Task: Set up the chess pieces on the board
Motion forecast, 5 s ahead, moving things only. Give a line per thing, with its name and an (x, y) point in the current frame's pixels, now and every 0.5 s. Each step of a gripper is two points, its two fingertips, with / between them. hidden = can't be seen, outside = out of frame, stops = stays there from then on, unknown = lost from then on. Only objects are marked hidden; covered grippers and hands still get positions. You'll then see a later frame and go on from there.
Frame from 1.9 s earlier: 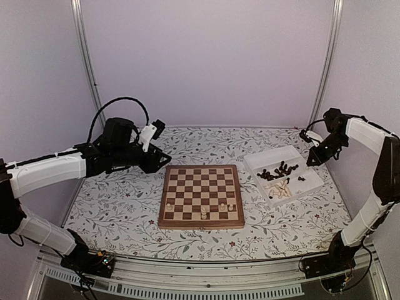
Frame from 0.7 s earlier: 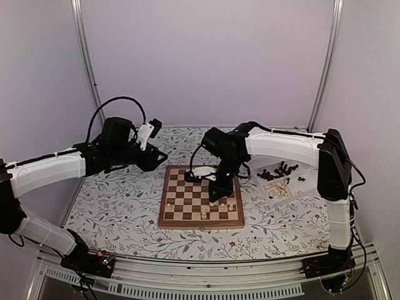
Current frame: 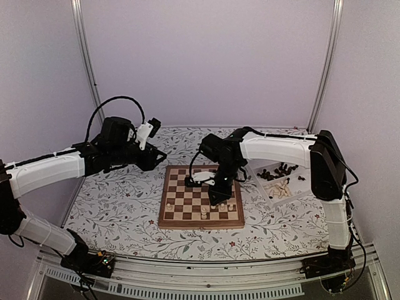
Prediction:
white rook: (298, 191) (298, 191) (298, 191) (298, 191) (298, 191) (298, 191) (296, 189) (280, 171) (240, 173) (231, 209) (232, 214)
robot's left gripper: (156, 150)/(166, 156) (156, 150)/(166, 157) (157, 150)/(166, 156) (161, 146)/(171, 151) (167, 141)/(177, 145) (168, 141)/(177, 146) (167, 141)/(177, 146) (165, 141)/(175, 147) (142, 142)/(152, 147) (137, 137)/(148, 142) (138, 137)/(149, 142)
robot's right gripper: (213, 204)/(213, 202) (213, 205)/(213, 201) (231, 185)/(232, 180) (289, 176)/(293, 174) (293, 188)/(299, 185) (297, 191)/(302, 188) (299, 191)/(301, 190) (294, 167)/(296, 165) (239, 168)/(240, 166) (228, 209)/(228, 207) (232, 213)/(232, 210)

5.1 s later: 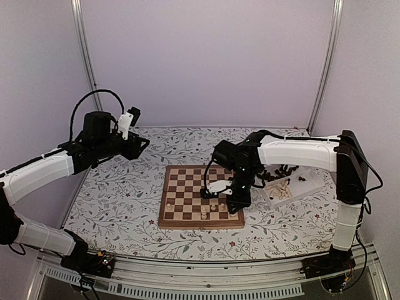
robot's left gripper: (138, 137)/(149, 142) (139, 138)/(149, 143) (139, 138)/(150, 143) (141, 139)/(151, 144) (143, 142)/(153, 147) (143, 142)/(153, 148) (144, 144)/(154, 149) stops
robot's right gripper: (232, 212)/(232, 209) (231, 212)/(231, 209) (232, 216)/(232, 208) (248, 179)/(251, 170) (274, 188)/(277, 183) (273, 187)/(277, 183) (287, 180)/(292, 177) (285, 180)/(290, 178) (284, 182)/(289, 180) (284, 182)/(289, 180) (284, 182)/(286, 182)

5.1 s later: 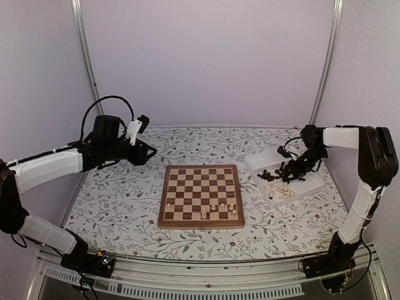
white bishop: (285, 184) (264, 186) (243, 188) (230, 198) (221, 210) (217, 214) stops
robot's right gripper: (285, 180)/(286, 179) (281, 175)/(281, 174) (243, 179)/(243, 177) (217, 200)/(216, 198) (215, 210)/(214, 208) (215, 210)/(214, 208) (213, 210)/(212, 208) (212, 211)/(211, 209) (212, 213)/(211, 208) (214, 218)/(213, 213) (214, 216)/(213, 212)

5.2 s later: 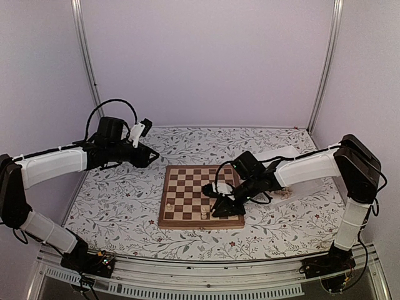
white queen: (288, 189) (288, 189) (288, 189) (288, 189) (288, 189) (286, 189) (283, 188) (281, 181) (278, 177) stops
robot's left gripper: (149, 150)/(158, 156) (149, 151)/(158, 156) (170, 149)/(179, 157) (205, 153)/(214, 164) (213, 152)/(221, 163) (213, 154)/(221, 164) (220, 152)/(228, 162) (244, 157)/(252, 164) (263, 166)/(269, 171) (268, 171)/(274, 174) (272, 171)/(276, 173)
robot's right gripper: (213, 216)/(213, 212) (215, 209)/(214, 201) (262, 163)/(264, 156) (291, 174)/(294, 170) (289, 188)/(291, 184) (284, 188)/(286, 184) (284, 190)/(285, 188) (285, 183)/(286, 181) (283, 180)/(283, 177) stops

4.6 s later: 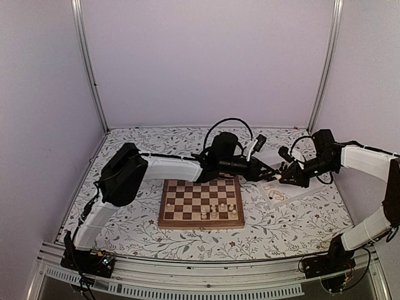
white queen: (277, 176) (277, 176) (277, 176) (265, 166) (232, 152) (188, 193) (188, 208) (192, 213) stops
white bishop: (277, 192) (277, 192) (277, 192) (277, 192) (277, 192) (277, 192) (277, 192) (277, 192) (277, 192) (276, 189) (273, 171)
robot's left gripper: (270, 170)/(275, 173) (272, 173)/(275, 175) (272, 174)/(273, 175) (262, 165)/(263, 165) (223, 145)/(224, 147) (184, 192)/(186, 195) (189, 208)/(190, 211) (190, 211)/(192, 214) (193, 212)/(195, 214) (191, 209)/(197, 218) (186, 158)/(195, 170)
robot's right gripper: (280, 180)/(281, 178) (280, 180)/(281, 177) (280, 180)/(281, 177) (280, 182)/(281, 180) (280, 182)/(281, 180) (280, 182)/(281, 179) (280, 182)/(281, 179) (280, 181)/(281, 179) (280, 182)/(281, 179) (280, 182)/(281, 179) (275, 161)/(276, 159)

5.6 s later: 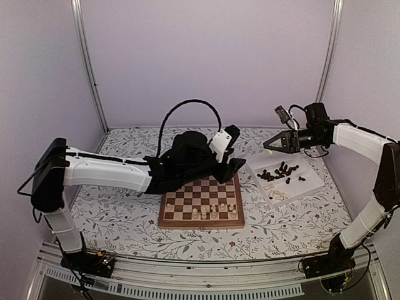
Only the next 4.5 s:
white bishop: (268, 151) (258, 152) (255, 154) (253, 153) (242, 152) (241, 167) hidden hidden (244, 166) (233, 174)
robot's left gripper: (232, 151)/(244, 161) (251, 149)/(265, 160) (254, 151)/(265, 158) (252, 155)/(256, 157) (239, 164)/(242, 167) (241, 174)/(242, 176) (241, 180)/(243, 182) (229, 181)/(233, 188) (219, 166)/(225, 176) (160, 122)/(176, 132)
robot's right gripper: (265, 146)/(264, 146) (256, 148)/(255, 148) (255, 150)/(254, 150) (257, 149)/(255, 149) (259, 159)/(256, 146) (249, 174)/(245, 160) (244, 177)/(241, 168) (243, 178)/(242, 172) (245, 168)/(245, 164) (227, 194)/(226, 190)

